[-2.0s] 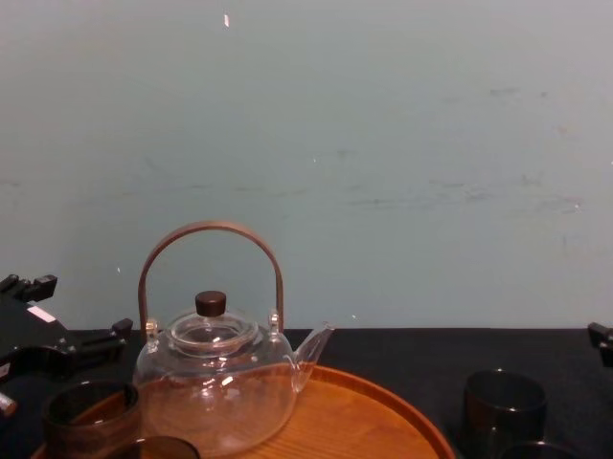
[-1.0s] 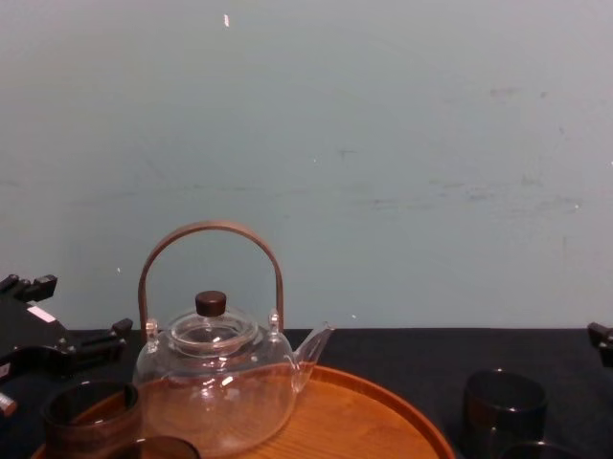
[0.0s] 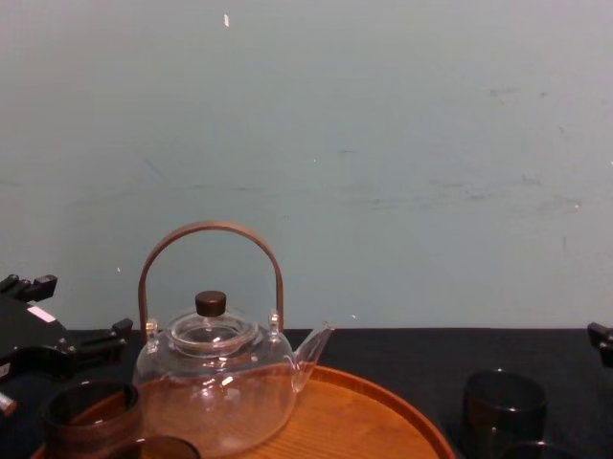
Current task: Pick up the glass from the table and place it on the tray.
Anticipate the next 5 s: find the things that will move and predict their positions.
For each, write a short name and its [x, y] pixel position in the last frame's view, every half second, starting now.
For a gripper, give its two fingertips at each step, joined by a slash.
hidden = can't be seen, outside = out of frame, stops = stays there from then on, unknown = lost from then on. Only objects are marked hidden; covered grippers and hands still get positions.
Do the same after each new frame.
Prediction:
dark tinted glass: [537, 452] [537, 452] [537, 452] [537, 452] [537, 452] [537, 452] [537, 452] [534, 450] [527, 448] [525, 448] [529, 443]
right gripper: [592, 333]/[611, 296] [592, 336]/[611, 300] [599, 382]/[611, 342] [609, 442]/[611, 397] outside outside outside outside outside outside outside

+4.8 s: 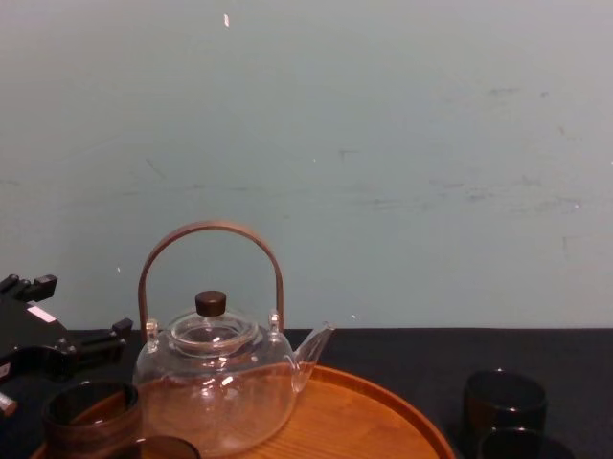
dark tinted glass: [525, 448] [534, 437] [477, 436] [389, 435] [355, 444] [327, 451] [321, 454] stops
right gripper: outside [500, 457]/[549, 443] [439, 457]/[487, 441] [350, 457]/[398, 441] [318, 457]/[368, 451] [291, 457]/[343, 457] [284, 457]/[343, 457] [283, 457]/[346, 457] [311, 453]/[374, 414] [382, 443]/[443, 376] [495, 431]/[549, 381]

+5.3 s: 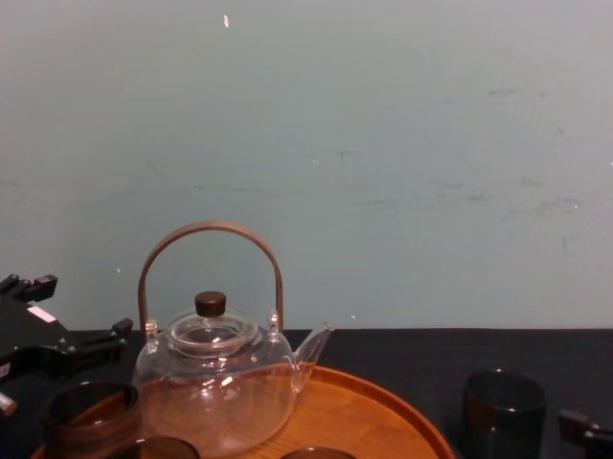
dark tinted glass: [504, 416] [504, 416] [501, 416] [494, 415] [494, 415] [494, 415] [494, 415] [495, 414] [495, 412] [495, 412] [496, 406]
right gripper: [563, 425]/[611, 384] [533, 419]/[594, 385] [492, 420]/[553, 385] [475, 418]/[535, 383] [470, 419]/[530, 385] [463, 422]/[521, 388] [455, 426]/[509, 392] [456, 426]/[509, 393] [457, 426]/[509, 393] [457, 425]/[509, 392] [458, 417]/[510, 386]

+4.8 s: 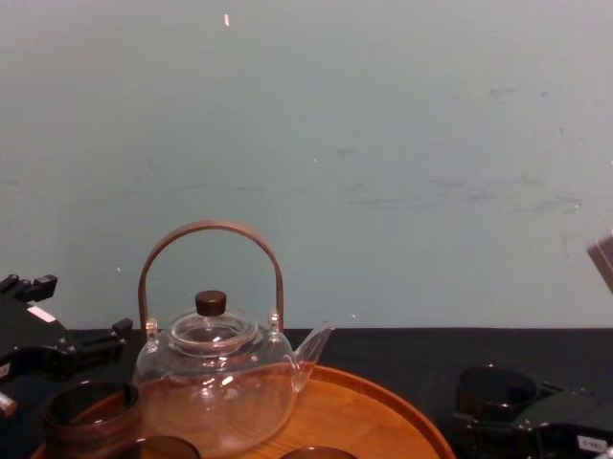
dark tinted glass: [495, 412] [498, 397] [471, 357] [431, 379] [390, 402] [366, 416] stops
right gripper: [457, 425]/[509, 392] [461, 404]/[511, 376] [432, 366]/[484, 335] [392, 392]/[444, 357] [352, 417]/[404, 380] [327, 437]/[381, 397] [325, 448]/[383, 404] [329, 412]/[388, 367] [354, 368]/[416, 326] [431, 371]/[494, 336] [508, 375]/[573, 347]

